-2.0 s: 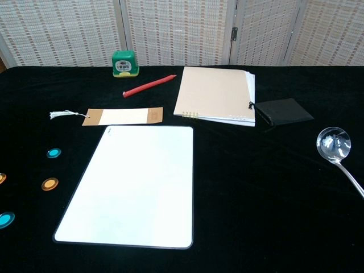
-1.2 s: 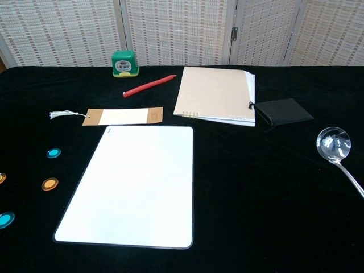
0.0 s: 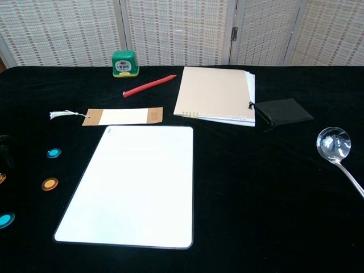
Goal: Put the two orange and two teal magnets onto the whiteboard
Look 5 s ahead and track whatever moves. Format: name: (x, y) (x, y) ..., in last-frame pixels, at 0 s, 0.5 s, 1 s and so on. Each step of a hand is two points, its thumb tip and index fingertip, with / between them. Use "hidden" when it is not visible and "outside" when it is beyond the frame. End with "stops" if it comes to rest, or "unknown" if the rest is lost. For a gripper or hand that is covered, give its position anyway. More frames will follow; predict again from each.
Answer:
orange round magnet: (0, 179) (0, 179) (0, 180) (15, 174) (68, 160) (108, 159) (125, 156) stops
left robot hand: (0, 187)/(13, 167) (0, 189)/(6, 172) (0, 189)/(5, 173) (11, 182)/(23, 169) (67, 168)/(77, 155) (105, 166)/(116, 153) (115, 156)/(132, 137) (71, 175)/(85, 161) (47, 189)/(61, 174) (48, 193)/(61, 179) (52, 188)/(62, 175)

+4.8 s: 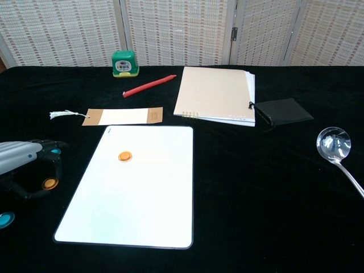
orange round magnet: (50, 183) (58, 173) (83, 163) (102, 154) stops
teal round magnet: (53, 153) (53, 153) (53, 153) (53, 153) (53, 153) (53, 153) (53, 153) (55, 154) (66, 160) (81, 177) (92, 186)
left robot hand: (49, 192)/(59, 179) (57, 182)/(67, 169) (83, 171)/(91, 160) (103, 161)/(110, 151) (99, 157)/(110, 143) (71, 156)/(81, 143) (53, 157)/(60, 147) (52, 160)/(59, 150) (62, 166)/(70, 155) (76, 185)/(86, 173) (86, 190)/(99, 176)

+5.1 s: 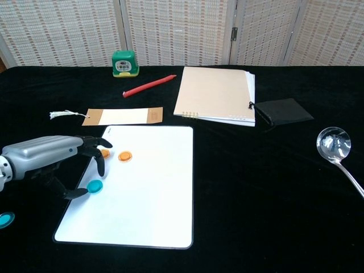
teal round magnet: (5, 220) (5, 220) (5, 220) (5, 220) (4, 221) (6, 221) (31, 196) (102, 174) (128, 184) (126, 186) (123, 189)
left robot hand: (88, 191)/(102, 175) (53, 176)/(71, 158) (0, 207)/(19, 187) (0, 227)/(13, 207) (0, 232)/(12, 214) (0, 232)/(15, 214) (24, 205)/(39, 190) (98, 182)/(110, 169) (123, 192)/(135, 180) (121, 193)/(134, 179) (118, 193)/(141, 168)

